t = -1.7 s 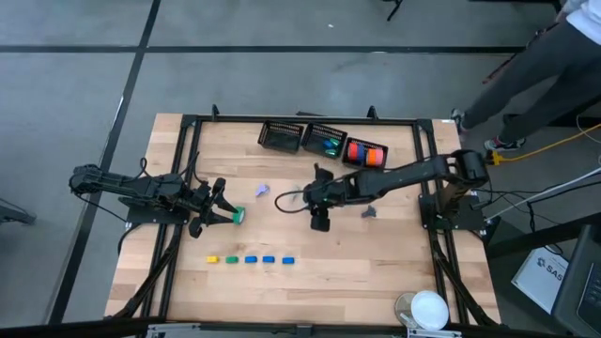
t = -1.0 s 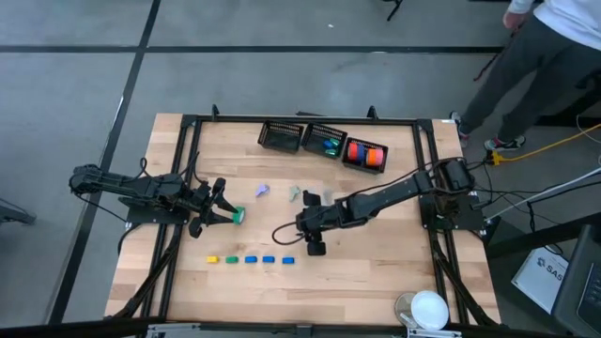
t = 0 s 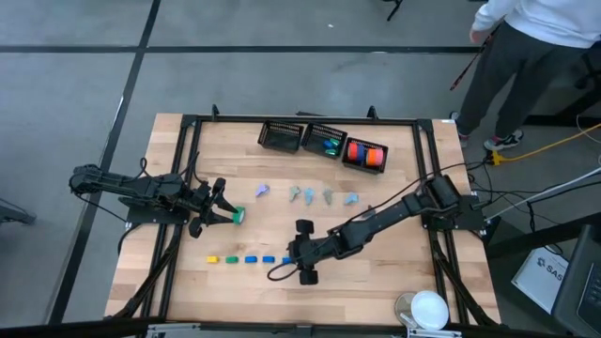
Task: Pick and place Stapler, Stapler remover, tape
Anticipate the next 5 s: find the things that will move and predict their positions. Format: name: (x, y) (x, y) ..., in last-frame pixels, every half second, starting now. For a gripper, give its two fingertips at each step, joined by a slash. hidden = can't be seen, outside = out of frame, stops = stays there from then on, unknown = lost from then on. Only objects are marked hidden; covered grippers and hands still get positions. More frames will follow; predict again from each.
small blue stapler: (288, 260) (288, 260) (288, 260) (286, 259) (285, 247) (296, 219) (314, 187) (315, 165) (317, 142) hidden hidden
robot's right gripper: (288, 260)/(287, 249) (290, 264)/(290, 253) (290, 265)/(290, 254) (289, 262)/(289, 257) (285, 249)/(284, 244) (297, 222)/(297, 217) (316, 186)/(317, 182) (326, 148)/(328, 145) (319, 140)/(322, 136) (319, 135)/(321, 132) (316, 136)/(321, 129)

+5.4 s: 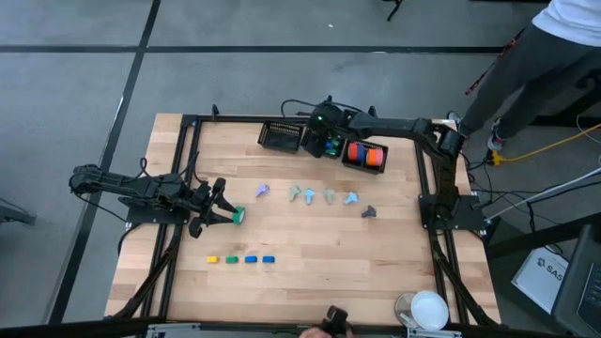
robot's right gripper: (311, 137)/(316, 129) (299, 159)/(303, 150) (294, 182)/(296, 172) (291, 212)/(292, 201) (284, 236)/(284, 225) (281, 252)/(280, 240) (270, 263)/(269, 251) (269, 262)/(269, 251) (268, 263)/(268, 252) (270, 259)/(271, 254) (268, 258)/(269, 254)

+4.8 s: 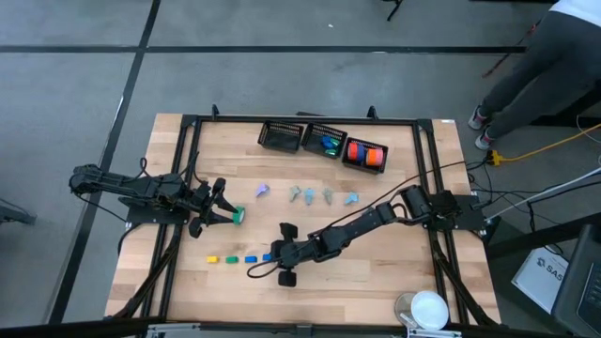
small blue stapler: (269, 256) (265, 250) (272, 226) (289, 195) (309, 163) (326, 139) (324, 143) (320, 145) stops
robot's right gripper: (270, 259)/(270, 255) (267, 251)/(267, 247) (271, 228)/(271, 224) (293, 194)/(293, 190) (312, 156)/(313, 153) (328, 142)/(330, 139) (329, 146)/(334, 141) (324, 152)/(331, 142) (318, 174)/(322, 162) (315, 198)/(317, 184) (311, 202)/(312, 188)

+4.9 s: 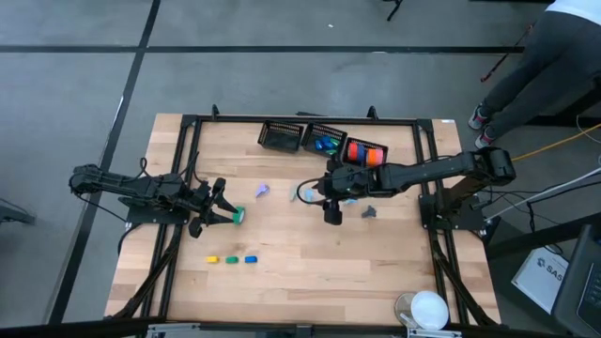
green tape roll: (239, 215) (239, 215) (239, 215) (239, 215) (239, 215) (239, 215) (239, 215) (245, 214) (258, 207) (271, 200) (279, 192)
robot's left gripper: (238, 213)/(234, 221) (239, 211)/(234, 219) (237, 200)/(232, 207) (239, 210)/(235, 216) (234, 204)/(234, 205) (220, 211)/(220, 212) (223, 211)/(223, 211) (238, 215)/(238, 215) (248, 220)/(248, 220) (261, 218)/(261, 218) (266, 201)/(266, 201)

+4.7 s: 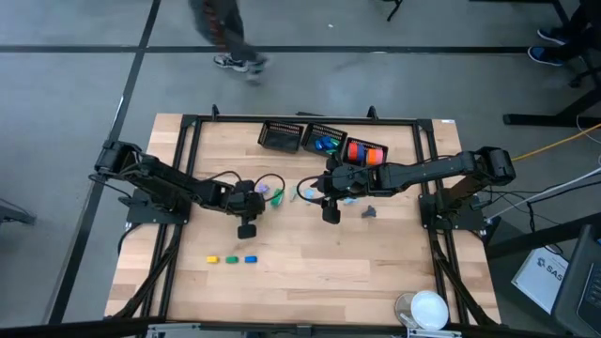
green tape roll: (276, 197) (281, 188) (285, 179) (286, 178) (285, 179) (285, 179) (283, 176) stops
robot's left gripper: (262, 213)/(262, 213) (272, 207)/(272, 207) (260, 197)/(260, 197) (245, 206)/(245, 206) (237, 201)/(237, 201) (237, 195)/(237, 195) (238, 185)/(238, 185) stops
robot's right gripper: (310, 200)/(311, 186) (309, 200)/(311, 186) (308, 194)/(309, 179) (301, 185)/(303, 171) (302, 178)/(304, 165) (298, 177)/(300, 163) (291, 174)/(291, 161) (291, 175)/(291, 162) (285, 175)/(288, 163) (290, 181)/(280, 172) (285, 177)/(275, 169)

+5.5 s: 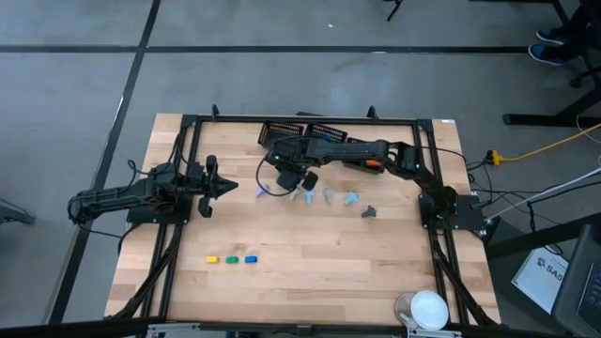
robot's right gripper: (288, 177)/(281, 172) (286, 176)/(283, 172) (297, 161)/(294, 156) (305, 169)/(302, 164) (305, 167)/(301, 162) (311, 180)/(307, 174) (319, 184)/(316, 179) (355, 167)/(354, 160) (367, 162)/(362, 158) stops

